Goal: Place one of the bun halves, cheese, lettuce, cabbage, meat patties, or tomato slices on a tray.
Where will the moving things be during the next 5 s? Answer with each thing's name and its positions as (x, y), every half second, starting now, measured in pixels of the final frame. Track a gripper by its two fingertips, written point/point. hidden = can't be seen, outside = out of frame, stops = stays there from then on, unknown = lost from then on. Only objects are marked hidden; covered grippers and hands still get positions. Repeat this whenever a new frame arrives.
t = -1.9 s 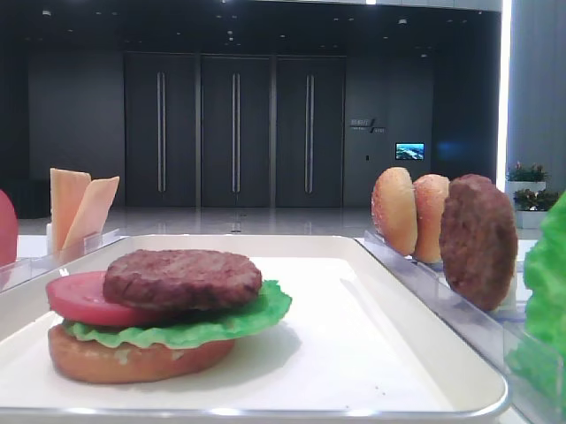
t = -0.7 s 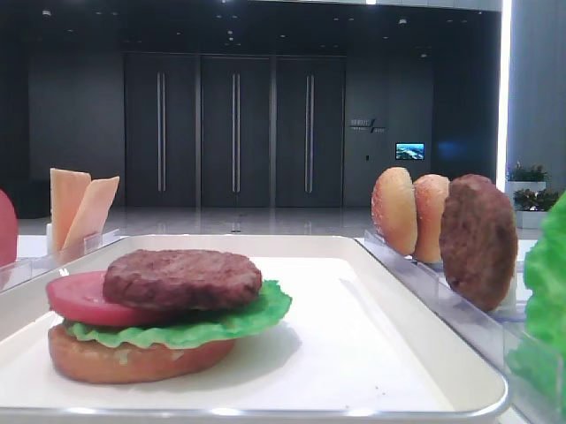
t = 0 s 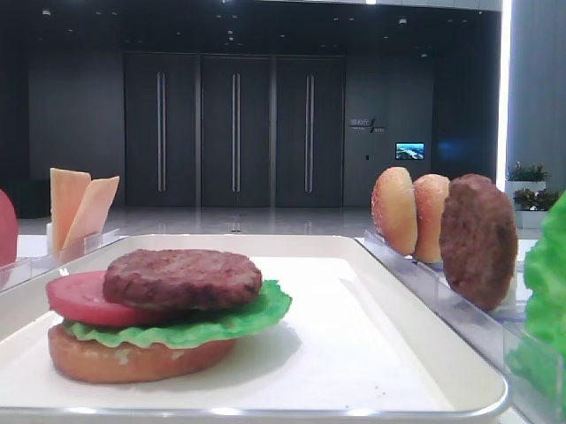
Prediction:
orange cheese slice: (89, 219) (89, 219) (89, 219) (89, 219) (89, 219) (89, 219) (89, 219) (88, 219) (89, 218) (98, 205) (136, 140)
robot's left gripper: outside outside outside outside/(34, 121) (76, 154)/(123, 157) (68, 150)/(113, 156) (80, 191)/(123, 198) (77, 202)/(119, 210) (87, 209)/(107, 213) (96, 209)/(99, 210) (142, 124)/(145, 124)

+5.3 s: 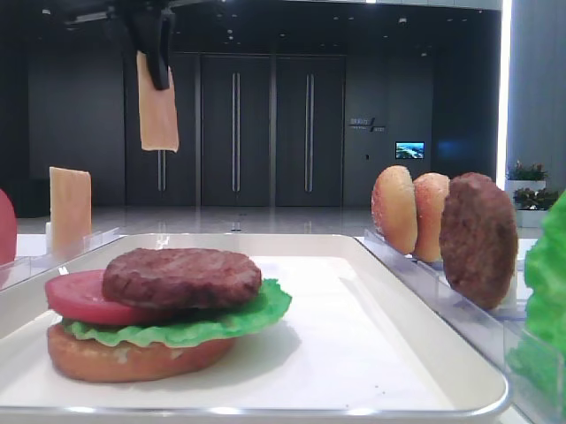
orange cheese slice: (157, 103) (38, 66) (28, 74) (77, 78) (129, 77) (161, 141) (166, 206) (163, 223) (156, 235) (152, 239) (149, 248)
robot's left gripper: (153, 96)/(156, 96) (2, 19)/(6, 18) outside (196, 36)/(199, 31) (140, 31)/(141, 25) (160, 122)/(162, 117) (160, 185)/(162, 180) (158, 193)/(160, 188) (143, 225)/(160, 190) (140, 231)/(172, 169) (121, 243)/(163, 179)

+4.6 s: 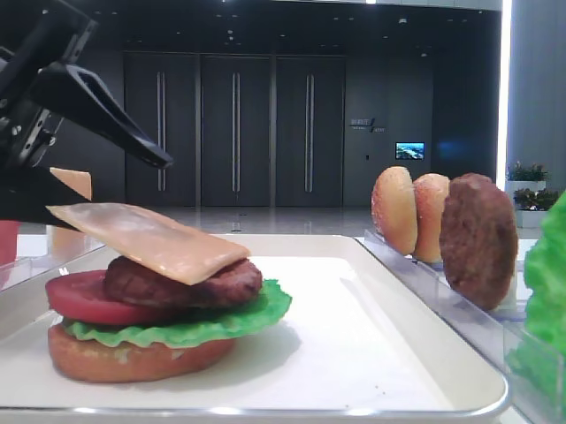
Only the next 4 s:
orange cheese slice: (152, 239) (148, 249) (148, 251) (149, 255) stops
robot's left gripper: (141, 228)/(173, 166) (119, 246)/(163, 179) (97, 247)/(151, 177) (61, 227)/(123, 167) outside/(27, 100) outside outside stops

